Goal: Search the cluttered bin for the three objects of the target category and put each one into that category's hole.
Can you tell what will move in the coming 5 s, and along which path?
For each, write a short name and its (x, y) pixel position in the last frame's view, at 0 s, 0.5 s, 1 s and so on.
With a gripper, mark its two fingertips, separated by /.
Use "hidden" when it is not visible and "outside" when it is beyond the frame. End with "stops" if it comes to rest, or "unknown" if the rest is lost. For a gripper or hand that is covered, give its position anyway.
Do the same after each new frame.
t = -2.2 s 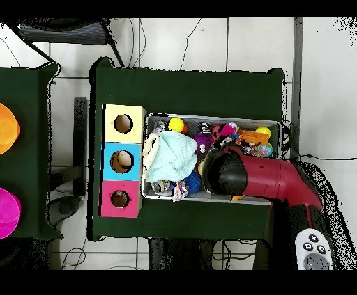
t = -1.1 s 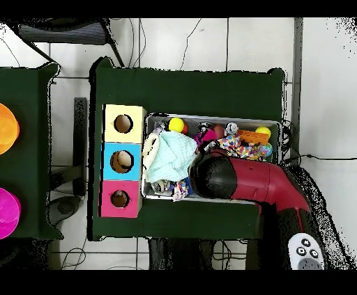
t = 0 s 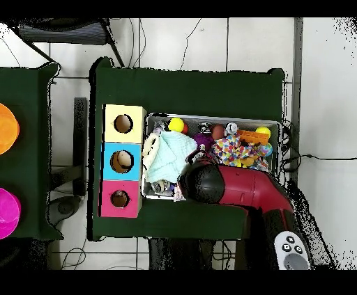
gripper: (201, 155)/(209, 164) (218, 153)/(225, 162) (228, 153)/(236, 162) (231, 158)/(239, 166) (238, 160)/(246, 167) (250, 155)/(257, 163) (250, 153)/(257, 161) (241, 156)/(247, 164) (231, 150)/(239, 157) (230, 145)/(238, 152) (237, 144)/(245, 150)

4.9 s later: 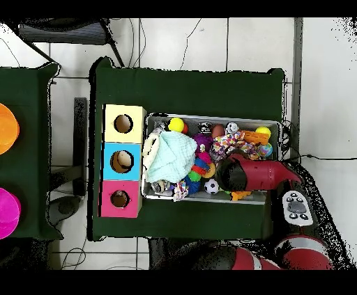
gripper: (236, 145)/(244, 151) (249, 141)/(257, 148) (261, 148)/(268, 156) (258, 155)/(264, 163) (251, 155)/(257, 163) (250, 154)/(256, 162) (249, 152)/(255, 160) (248, 151)/(254, 159) (243, 153)/(248, 161) (243, 156)/(243, 157) (243, 158)/(243, 159)

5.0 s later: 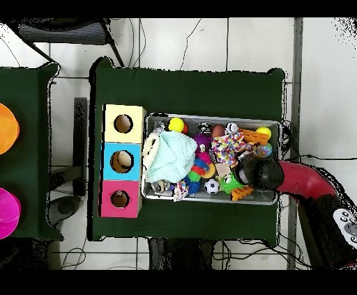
gripper: (243, 158)/(243, 159) (239, 158)/(240, 159) (214, 161)/(215, 162) (176, 174)/(177, 175) (144, 186)/(145, 187) (105, 195)/(105, 196) (87, 196)/(88, 197) (89, 206)/(89, 207) (95, 213)/(95, 214) (100, 216)/(101, 217) (111, 208)/(111, 210)

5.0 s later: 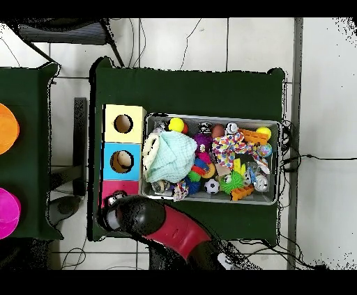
gripper: (111, 208)/(111, 210) (117, 203)/(117, 205) (113, 205)/(113, 206) (111, 201)/(114, 211) (106, 200)/(110, 210) (101, 197)/(107, 207) (99, 191)/(106, 202) (114, 183)/(121, 193) (125, 173)/(131, 183) (120, 172)/(127, 182) (115, 172)/(122, 182)

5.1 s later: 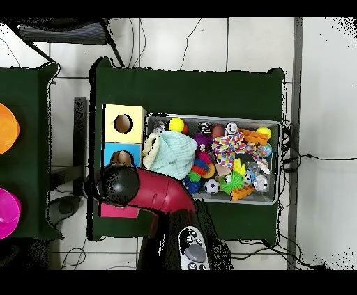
gripper: (116, 172)/(122, 182) (122, 173)/(129, 184) (122, 176)/(128, 186) (114, 188)/(121, 198) (110, 192)/(116, 202) (115, 197)/(115, 197) (114, 195)/(114, 195) (112, 184)/(112, 184) (118, 172)/(118, 172) (126, 168)/(126, 168) (121, 172)/(121, 172)

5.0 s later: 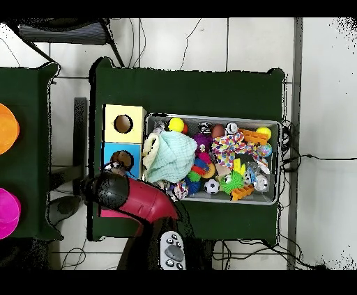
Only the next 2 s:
gripper: (119, 172)/(119, 172) (104, 180)/(104, 180) (103, 181)/(103, 181) (106, 188)/(106, 188) (117, 206)/(117, 206)

